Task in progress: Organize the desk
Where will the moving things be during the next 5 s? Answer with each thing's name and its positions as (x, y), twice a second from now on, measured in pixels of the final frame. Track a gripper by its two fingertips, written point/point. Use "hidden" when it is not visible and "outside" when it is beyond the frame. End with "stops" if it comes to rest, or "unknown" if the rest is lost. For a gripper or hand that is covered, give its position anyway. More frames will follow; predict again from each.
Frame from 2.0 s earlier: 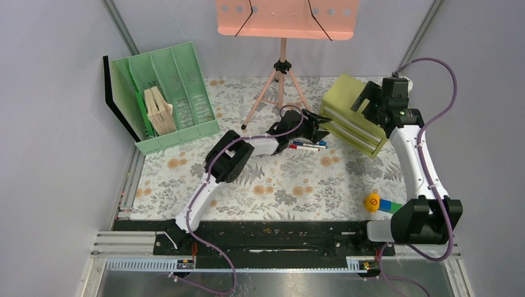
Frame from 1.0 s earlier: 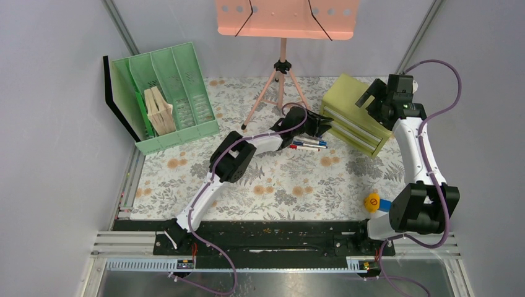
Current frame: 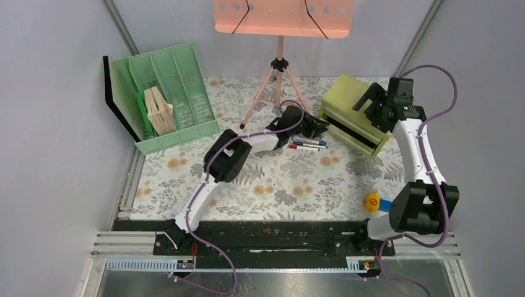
robot's left gripper: (327, 127)/(328, 124) (322, 133)/(323, 130) (319, 136)/(321, 131) (309, 138)/(316, 129) (287, 141)/(298, 135) (263, 159)/(277, 157) (261, 144)/(276, 149) (267, 145)/(277, 157) (284, 146)/(290, 158) (298, 144)/(303, 155) (297, 144)/(304, 152)
robot's right gripper: (354, 108)/(372, 123) (353, 110)/(371, 124) (352, 111)/(370, 126) (347, 112)/(365, 127) (337, 123)/(354, 136) (335, 127)/(352, 140) (335, 129)/(353, 141) (335, 131)/(353, 143) (335, 132)/(353, 144) (337, 133)/(355, 145) (339, 137)/(357, 149)

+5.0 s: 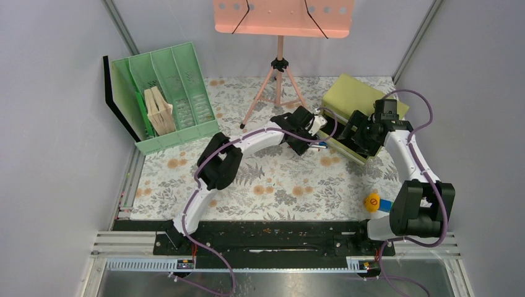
red-capped marker: (304, 148) (304, 148) (303, 148) hidden hidden (304, 148) (309, 143) (312, 145) (327, 145) (332, 146) (337, 137)
robot's left gripper: (296, 144)/(303, 152) (294, 146)/(300, 153) (294, 155)/(296, 156) (284, 172)/(286, 174) (291, 163)/(293, 165) (298, 152)/(300, 153) (303, 148)/(305, 149) (290, 145)/(298, 148) (241, 123)/(265, 125) (235, 137)/(259, 135) (242, 139)/(263, 137)
robot's right gripper: (338, 138)/(357, 150) (339, 137)/(357, 150) (339, 136)/(357, 149) (336, 137)/(353, 149) (324, 133)/(337, 146) (304, 137)/(311, 146) (304, 139)/(306, 141) (306, 142)/(307, 143) (326, 140)/(327, 142) (330, 143)/(331, 146) (337, 134)/(336, 136)

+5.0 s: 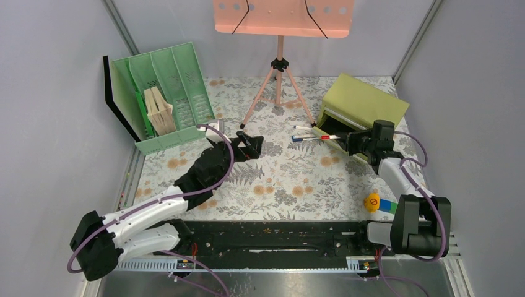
robot's left gripper: (241, 138)/(262, 137) (252, 141)/(272, 140) (256, 141)/(275, 141) (257, 141)/(275, 141) (269, 134)/(286, 139) (271, 154)/(285, 146) (268, 140)/(288, 148) (255, 130)/(276, 142) (280, 133)/(297, 146) (288, 135)/(305, 143) (291, 133)/(308, 139)
robot's right gripper: (336, 134)/(336, 137) (344, 132)/(343, 135) (349, 124)/(345, 134) (353, 117)/(345, 137) (353, 118)/(345, 139) (344, 125)/(339, 147) (335, 135)/(340, 157) (342, 141)/(357, 158) (345, 147)/(363, 162) (348, 150)/(367, 164) (348, 149)/(368, 162)

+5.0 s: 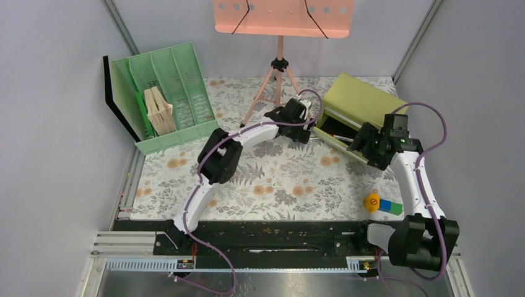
dark blue-capped marker: (306, 139) (306, 139) hidden hidden (308, 151) (311, 146) (311, 146) (307, 148) (306, 148) (311, 142) (314, 138)
robot's left gripper: (291, 134)/(308, 140) (299, 140)/(309, 146) (300, 147)/(304, 150) (289, 158)/(295, 163) (280, 162)/(289, 171) (288, 157)/(296, 165) (293, 161)/(294, 163) (281, 171)/(282, 172) (286, 162)/(288, 164) (302, 156)/(304, 157) (308, 156)/(310, 157)
robot's right gripper: (348, 149)/(368, 162) (348, 147)/(368, 160) (348, 146)/(367, 159) (347, 146)/(367, 159) (346, 146)/(365, 159) (346, 145)/(365, 158) (346, 147)/(365, 160) (342, 147)/(360, 160) (332, 143)/(347, 155) (326, 136)/(335, 148) (319, 132)/(324, 140)

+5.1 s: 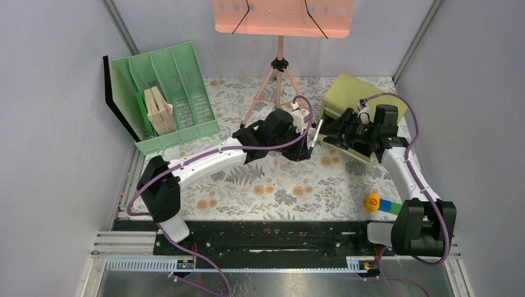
dark blue-capped marker: (315, 137) (314, 136) (319, 145) (319, 144) (329, 146) (343, 144) (350, 141) (351, 134) (352, 126) stops
robot's left gripper: (308, 156)/(310, 157) (304, 154)/(306, 155) (310, 160)/(312, 161) (291, 151)/(310, 161) (259, 130)/(285, 135) (249, 135)/(273, 135) (254, 138)/(278, 137) (255, 140)/(278, 139) (257, 141)/(281, 141) (266, 141)/(289, 144) (279, 142)/(301, 151)
robot's right gripper: (318, 131)/(323, 139) (318, 130)/(324, 139) (311, 138)/(312, 139) (311, 136)/(312, 138) (331, 135)/(332, 137) (346, 136)/(346, 138) (355, 136)/(354, 138) (361, 119)/(354, 139) (362, 118)/(354, 138) (358, 123)/(351, 144) (346, 142)/(347, 164)

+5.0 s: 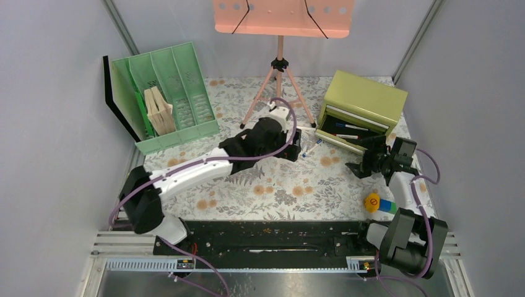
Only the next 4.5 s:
bright blue-capped marker: (313, 148) (313, 148) hidden hidden hidden hidden (294, 153) (300, 147) (302, 144) (301, 143)
robot's left gripper: (277, 141)/(300, 149) (291, 146)/(312, 155) (298, 149)/(314, 155) (304, 153)/(307, 154) (288, 167)/(290, 168) (278, 188)/(280, 189) (283, 172)/(286, 173) (290, 164)/(292, 165) (293, 163)/(295, 164) (290, 160)/(296, 162)
robot's right gripper: (347, 140)/(347, 162) (346, 148)/(355, 168) (342, 157)/(351, 177) (341, 160)/(351, 179) (340, 157)/(350, 175) (338, 160)/(348, 178) (332, 158)/(341, 175) (313, 146)/(321, 158) (297, 145)/(301, 151) (295, 143)/(296, 145)

